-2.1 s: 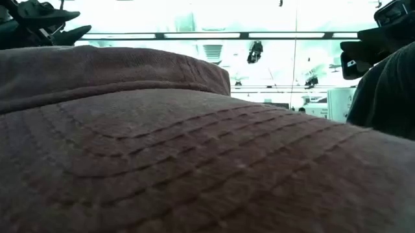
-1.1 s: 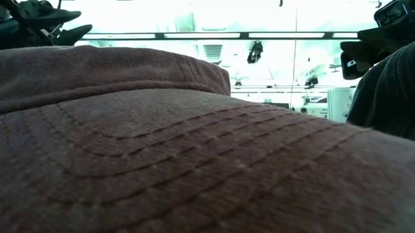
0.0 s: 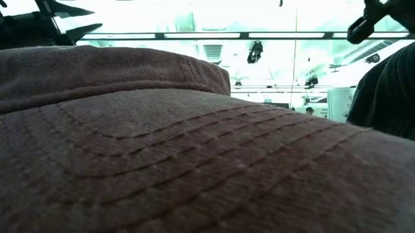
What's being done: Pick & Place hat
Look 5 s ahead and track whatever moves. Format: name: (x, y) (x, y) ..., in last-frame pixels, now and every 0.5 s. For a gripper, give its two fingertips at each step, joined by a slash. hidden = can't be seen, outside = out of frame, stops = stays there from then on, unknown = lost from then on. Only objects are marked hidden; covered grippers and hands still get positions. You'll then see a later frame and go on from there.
maroon baseball cap: (175, 149) (175, 149) (175, 149) (175, 149) (178, 146) (182, 143) (183, 130) (164, 69) (165, 31) (187, 29) (163, 83)
robot's left gripper: (104, 24)/(100, 13) (112, 21)/(109, 11) (120, 12)/outside (94, 40)/(86, 22) (110, 61)/(99, 31) (112, 96)/(103, 63) (128, 48)/(124, 37) outside outside outside (117, 81)/(117, 81)
robot's right gripper: outside (319, 20)/(315, 34) (292, 31)/(291, 46) (290, 65)/(293, 81) (310, 55)/(312, 96) (329, 46)/(323, 106) (328, 29)/(316, 90) (348, 1)/(324, 62) outside/(316, 38) (311, 27)/(299, 54) (298, 32)/(294, 54)

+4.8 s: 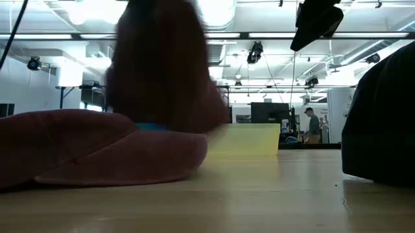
maroon baseball cap: (163, 71) (162, 100) (150, 94) (147, 96) (137, 102) (136, 100) (143, 66) (154, 13) (159, 14) (164, 15) (175, 14)
maroon baseball cap: (89, 149) (84, 150) (75, 152) (75, 154) (80, 148) (85, 149) (89, 149) stops
robot's left gripper: (142, 29)/(142, 29) (98, 92)/(98, 92) (65, 121)/(65, 121) (69, 138)/(69, 138) (68, 110)/(66, 111) (31, 24)/(18, 21) outside outside outside outside (127, 0)/outside
robot's right gripper: (301, 31)/(295, 50) (293, 46)/(291, 72) (239, 93)/(259, 118) (203, 116)/(223, 143) (191, 128)/(197, 138) (204, 120)/(204, 121) (221, 44)/(221, 45) outside outside (235, 5)/(235, 5) outside

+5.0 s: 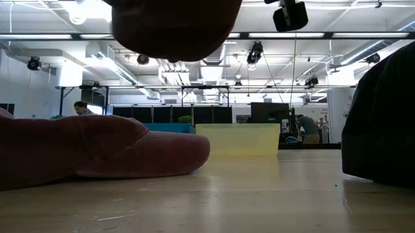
maroon baseball cap: (175, 14) (167, 19) (159, 23) (161, 28) (163, 33) (161, 30) (164, 31) (163, 27) (159, 21) (156, 16) (169, 32)
robot's left gripper: (127, 0)/outside (189, 3)/(190, 2) (176, 20)/(176, 20) (146, 4)/outside (146, 4)/outside (197, 6)/outside (184, 29)/(185, 22) outside outside outside outside
robot's right gripper: outside outside outside/(220, 0) (224, 15)/(224, 16) (217, 22)/(217, 22) (218, 10)/(218, 11) (227, 11)/(227, 12) (229, 6)/(229, 7) outside (226, 2)/(226, 2) (213, 23)/(213, 24)

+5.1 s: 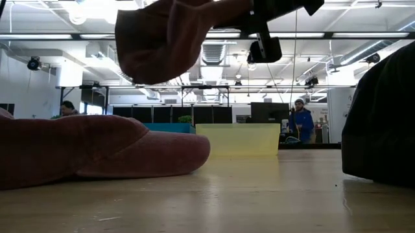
maroon baseball cap: (172, 36) hidden hidden hidden hidden hidden (182, 1) (162, 17) (189, 36) (167, 57) (168, 56)
robot's left gripper: outside (101, 19)/(110, 3) outside outside outside outside outside outside outside outside outside
robot's right gripper: (213, 26)/(213, 26) (211, 12)/(211, 12) outside outside outside outside outside outside/(265, 22) outside/(287, 22) (320, 11)/(323, 44) outside

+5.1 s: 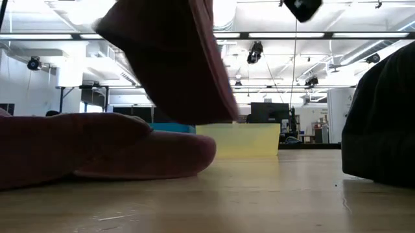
maroon baseball cap: (170, 55) (187, 71) (204, 87) (199, 90) (175, 105) (159, 123) (163, 116) (178, 103) (206, 100) (211, 95) (214, 87)
robot's left gripper: outside outside outside (69, 33)/(78, 18) outside outside outside/(28, 25) (103, 53)/(120, 14) (167, 30)/outside (201, 1)/outside outside
robot's right gripper: outside (294, 20)/(283, 38) (307, 39)/(292, 60) (308, 34)/(294, 58) (318, 24)/(304, 53) (327, 5)/(312, 40) (318, 3)/(307, 38) (315, 4)/(306, 39) (314, 7)/(306, 41) (317, 7)/(306, 41) (322, 1)/(313, 23)

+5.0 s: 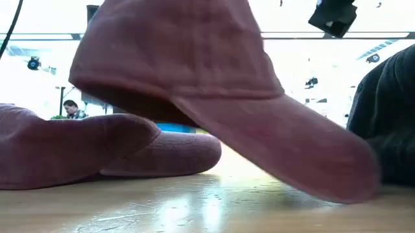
maroon baseball cap: (214, 87) (186, 75) (166, 75) (162, 93) (163, 109) (167, 116) (166, 117) (165, 118) (167, 119) (169, 124) (170, 131)
robot's left gripper: outside outside (175, 34)/(175, 33) (164, 54)/(163, 54) (174, 84)/(172, 84) (172, 96)/(170, 98) (171, 89)/(169, 92) (164, 75)/(163, 78) (136, 97)/(136, 100) (154, 113)/(155, 116) (135, 98)/(136, 101)
robot's right gripper: (322, 1)/(313, 23) outside/(324, 12) (328, 9)/(324, 18) (321, 20)/(319, 26) (312, 25)/(312, 31) (309, 26)/(309, 36) (314, 31)/(314, 50) (315, 29)/(315, 50) (317, 34)/(317, 54) stops

